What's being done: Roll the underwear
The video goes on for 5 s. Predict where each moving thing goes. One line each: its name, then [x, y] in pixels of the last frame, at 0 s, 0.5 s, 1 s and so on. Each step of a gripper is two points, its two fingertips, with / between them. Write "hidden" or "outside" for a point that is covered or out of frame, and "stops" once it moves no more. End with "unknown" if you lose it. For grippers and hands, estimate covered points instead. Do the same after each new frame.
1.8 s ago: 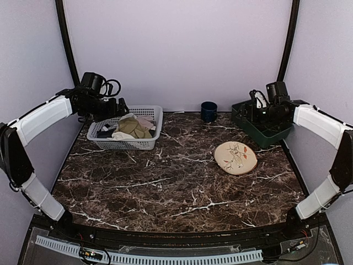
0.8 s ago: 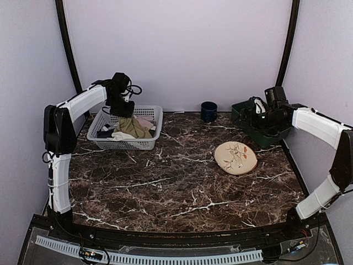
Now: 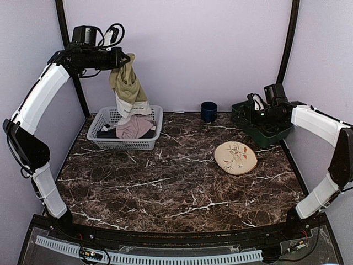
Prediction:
olive underwear with white waistband: [130, 91] [163, 140] [175, 176] [174, 187] [174, 187] [174, 187] [189, 185] stops
robot's left gripper: [130, 60]/[131, 60] [164, 83]/[164, 83] [185, 134]/[194, 143] [148, 165]/[158, 170] [195, 177]/[200, 186] [192, 190]/[195, 201] [216, 179]/[221, 184] [160, 171]/[168, 176] [141, 184]/[151, 188] [138, 187]/[149, 188] [157, 177]/[162, 178]
robot's right gripper: [231, 119]/[246, 125] [231, 119]/[245, 125] [230, 126]/[243, 131] [210, 156]/[220, 156] [219, 163]/[229, 164] [227, 164]/[238, 166] [235, 157]/[246, 160] [230, 163]/[240, 165] [224, 186]/[232, 185] [220, 202]/[228, 202] [210, 206]/[210, 206]

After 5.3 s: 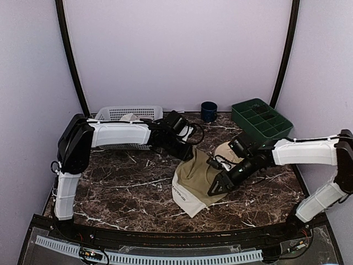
olive underwear with white waistband: [198, 182] [199, 183] [185, 185] [164, 188] [169, 195] [174, 201] [174, 202] [178, 201] [177, 200] [161, 202] [161, 202]
robot's left gripper: [186, 155]/[192, 157] [198, 183]/[204, 189] [184, 199]/[187, 203] [143, 170]/[150, 174] [135, 180]/[144, 181] [121, 190]/[131, 187] [128, 180]/[138, 177] [155, 171]/[156, 171] [130, 178]/[131, 178] [128, 185]/[128, 185] [128, 184]/[129, 184]
robot's right gripper: [209, 194]/[215, 193] [219, 166]/[226, 167] [215, 157]/[222, 158] [192, 156]/[198, 157] [182, 177]/[185, 176] [198, 207]/[201, 206] [203, 177]/[208, 176] [211, 169]/[217, 169] [214, 166]/[220, 167] [194, 174]/[200, 173] [177, 181]/[183, 183]

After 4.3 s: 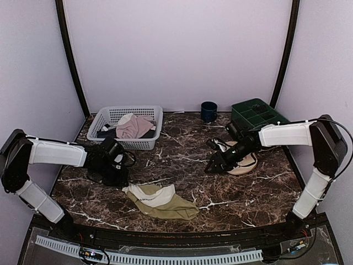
olive underwear with white waistband: [161, 202] [161, 202] [161, 202] [164, 164] [167, 115] [169, 135] [173, 177] [174, 189] [174, 189] [175, 191] [177, 192]
robot's left gripper: [127, 186]/[127, 186] [128, 184]/[129, 184] [128, 184]/[128, 184] [126, 173]/[126, 173] [127, 97]/[128, 97] [122, 109]/[123, 109] [132, 141]/[141, 142] [138, 165]/[147, 168] [150, 197]/[157, 199] [139, 183]/[146, 186] [145, 189]/[154, 192]
robot's right gripper: [205, 172]/[211, 172] [180, 177]/[187, 178] [172, 189]/[177, 190] [178, 172]/[178, 172] [205, 96]/[205, 96] [216, 105]/[216, 105] [205, 140]/[214, 140] [194, 154]/[201, 154] [192, 172]/[196, 171] [204, 195]/[206, 194] [196, 187]/[199, 186]

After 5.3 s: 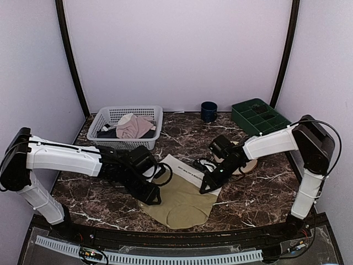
olive underwear with white waistband: [179, 193] [183, 192] [175, 187] [181, 188] [184, 192] [176, 195] stops
robot's left gripper: [152, 199]/[160, 202] [149, 194]/[155, 196] [139, 172]/[147, 177] [148, 192]/[156, 197] [157, 207]/[164, 212] [136, 206]/[144, 212] [133, 162]/[149, 172] [144, 152]/[160, 161] [148, 158]/[161, 164] [147, 160]/[160, 164] [146, 161]/[159, 165]
robot's right gripper: [202, 193]/[204, 192] [208, 198]/[213, 197] [196, 188]/[200, 187] [203, 189]/[206, 188] [208, 189]/[214, 188] [215, 179]/[222, 178] [217, 141]/[235, 139] [196, 159]/[209, 149] [199, 162]/[204, 159] [200, 164]/[203, 161] [200, 165]/[202, 162]

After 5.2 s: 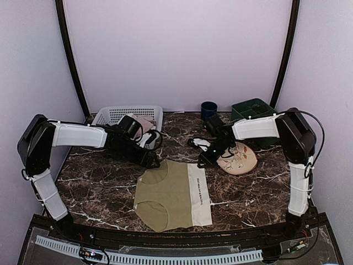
olive underwear with white waistband: [174, 195] [174, 195] [174, 195] [174, 194] [174, 188] [174, 184] [174, 190] [174, 196] [174, 200] stops
robot's left gripper: [146, 161]/[159, 166] [147, 162]/[157, 167] [153, 165]/[158, 169] [160, 169]/[160, 169] [160, 159]/[160, 159] [158, 159]/[158, 159] [154, 173]/[154, 173] [152, 187]/[153, 187] [152, 198]/[153, 199] [150, 198]/[153, 205] [165, 192]/[171, 198]
robot's right gripper: [199, 168]/[202, 165] [201, 165]/[201, 165] [202, 165]/[202, 165] [202, 165]/[202, 165] [203, 156]/[203, 156] [202, 153]/[202, 153] [203, 168]/[203, 168] [204, 174]/[204, 174] [203, 188]/[203, 188] [206, 205]/[209, 200] [202, 204]/[206, 201]

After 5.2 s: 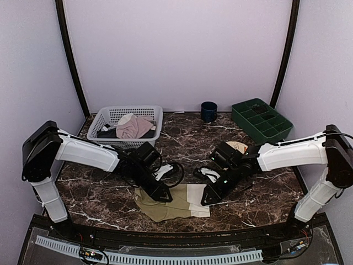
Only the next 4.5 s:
robot's left gripper: [166, 196]/[171, 201] [165, 204]/[168, 209] [161, 209]/[164, 216] [160, 204]/[164, 210] [159, 199]/[165, 205] [157, 200]/[163, 205] [157, 202]/[163, 207] [155, 201]/[160, 207] stops
robot's right gripper: [202, 204]/[206, 201] [204, 202]/[208, 200] [204, 200]/[208, 198] [204, 201]/[208, 198] [205, 196]/[209, 194] [207, 197]/[212, 196] [210, 198]/[215, 197] [210, 196]/[215, 195] [210, 196]/[214, 195] [207, 195]/[211, 194]

